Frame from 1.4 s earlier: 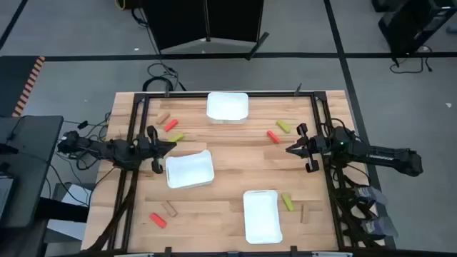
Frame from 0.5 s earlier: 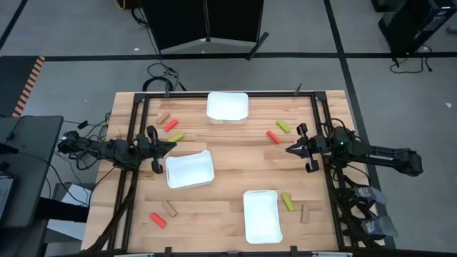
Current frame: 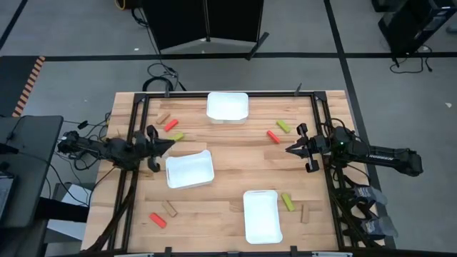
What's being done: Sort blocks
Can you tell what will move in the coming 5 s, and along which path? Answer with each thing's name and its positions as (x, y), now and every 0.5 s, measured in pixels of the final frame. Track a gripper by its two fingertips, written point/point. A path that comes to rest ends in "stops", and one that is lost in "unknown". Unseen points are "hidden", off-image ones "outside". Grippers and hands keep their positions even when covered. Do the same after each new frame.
robot's left gripper: (174, 142)/(175, 143) (167, 122)/(168, 122) (172, 114)/(173, 114) (173, 101)/(176, 102) (164, 107)/(169, 109) (158, 111)/(167, 116) (160, 114)/(168, 119) (161, 118)/(168, 122) (162, 114)/(165, 116) (187, 100)/(190, 102) (215, 97)/(218, 98)
robot's right gripper: (286, 151)/(286, 149) (290, 148)/(290, 147) (294, 146)/(294, 144) (297, 145)/(296, 144) (293, 147)/(292, 145) (290, 148)/(290, 146) (290, 147)/(290, 146) (290, 147)/(290, 146) (290, 147)/(290, 146) (290, 147)/(290, 146) (295, 145)/(295, 144)

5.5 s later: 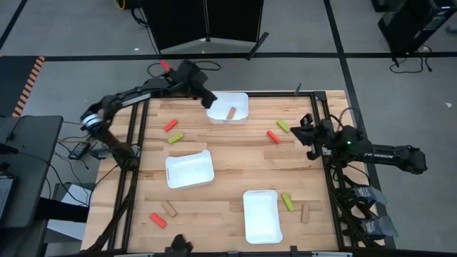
red block: (273, 136) (273, 136) (273, 136) (273, 136) (272, 136) (247, 136) (214, 150) (198, 166) (203, 172) stops
robot's left gripper: (208, 92)/(216, 98) (176, 104)/(184, 109) (171, 112)/(179, 116) (171, 112)/(180, 117) (171, 112)/(180, 117) (169, 113)/(178, 117) (171, 113)/(180, 117) (170, 115)/(179, 119) (176, 131)/(183, 138) (174, 134)/(181, 141) (174, 137)/(179, 142)
robot's right gripper: (290, 130)/(289, 129) (275, 131)/(276, 129) (272, 138)/(278, 132) (271, 140)/(279, 133) (272, 140)/(274, 138) (246, 136)/(247, 134) (205, 158)/(206, 155) (197, 167)/(199, 158) (218, 152)/(221, 142) (236, 149)/(240, 139) (236, 149)/(240, 139)

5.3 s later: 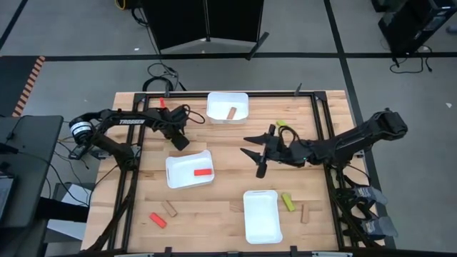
green block: hidden hidden hidden (254, 191) (255, 201) (257, 212) stops
green block: (283, 126) (283, 126) (283, 126) (283, 126) (283, 126) (283, 126) hidden hidden (283, 127) (282, 128) (269, 166)
robot's left gripper: (176, 137)/(179, 139) (205, 134)/(207, 138) (234, 156)/(235, 160) (257, 196)/(256, 201) (259, 204)/(258, 214) (252, 176)/(252, 190) (201, 128)/(207, 137) (181, 115)/(188, 122) (175, 113)/(184, 119) (175, 113)/(184, 120) (171, 111)/(180, 116)
robot's right gripper: (241, 149)/(244, 139) (259, 158)/(260, 146) (280, 158)/(280, 146) (273, 156)/(274, 145) (273, 164)/(273, 152) (273, 148)/(277, 139) (276, 128)/(283, 123) (277, 128)/(285, 122) (281, 133)/(288, 128) (282, 131)/(285, 129) (265, 168)/(264, 164)

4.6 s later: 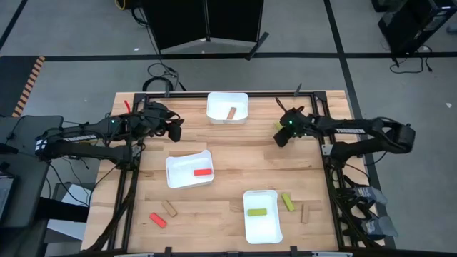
green block: (281, 128) (266, 176) (263, 205) (265, 224) stops
robot's left gripper: (175, 113)/(184, 120) (172, 111)/(180, 117) (175, 117)/(182, 124) (187, 146)/(187, 157) (177, 200)/(173, 214) (175, 211)/(171, 222) (177, 208)/(172, 218) (172, 206)/(168, 216) (172, 207)/(170, 212) (183, 207)/(181, 212) (216, 118)/(218, 123)
robot's right gripper: (278, 132)/(281, 130) (267, 181)/(266, 176) (269, 212)/(267, 206) (266, 218)/(262, 206) (266, 195)/(263, 181) (266, 194)/(263, 181) (267, 197)/(264, 184) (268, 198)/(265, 185) (268, 198)/(265, 185) (268, 198)/(265, 185) (265, 179)/(265, 165)

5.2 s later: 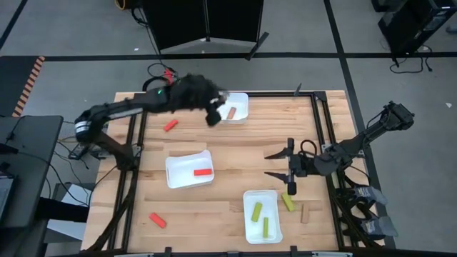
robot's left gripper: (222, 98)/(224, 102) (228, 94)/(229, 98) (214, 87)/(220, 98) (181, 138)/(181, 150) (178, 163)/(178, 177) (177, 157)/(180, 170) (178, 154)/(180, 167) (177, 151)/(181, 164) stops
robot's right gripper: (265, 173)/(265, 159) (261, 165)/(262, 152) (261, 166)/(262, 152) (259, 157)/(261, 145) (271, 165)/(275, 155) (283, 188)/(289, 178) (301, 200)/(311, 193) (299, 213)/(309, 208) (301, 215)/(311, 211) (301, 215)/(310, 211) (306, 211)/(310, 209)

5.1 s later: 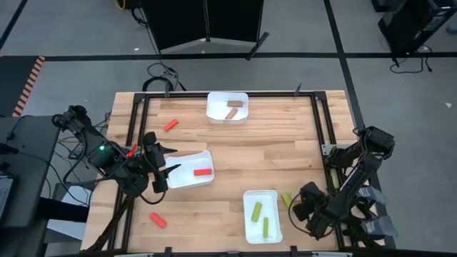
tan wooden block: hidden hidden (235, 107) (227, 100) (218, 106) stops
red block: (171, 125) (171, 125) (171, 125) (171, 125) (171, 125) (171, 124) (172, 123) (172, 121) (176, 130) (182, 153) (187, 169)
robot's left gripper: (178, 150)/(181, 164) (179, 144)/(184, 156) (185, 140)/(191, 151) (181, 119)/(189, 127) (172, 98)/(181, 103) (169, 110)/(176, 115) (165, 120)/(171, 126) (166, 123)/(171, 127) (169, 122)/(172, 125) (181, 145)/(182, 149) (182, 171)/(182, 175)
robot's right gripper: (307, 202)/(312, 200) (279, 160)/(284, 157) (232, 111)/(235, 107) (225, 98)/(232, 93) (224, 101)/(229, 92) (240, 136)/(243, 123) (247, 148)/(251, 135) (247, 145)/(252, 133) (247, 148)/(251, 135) (247, 150)/(251, 137) (253, 167)/(255, 153)

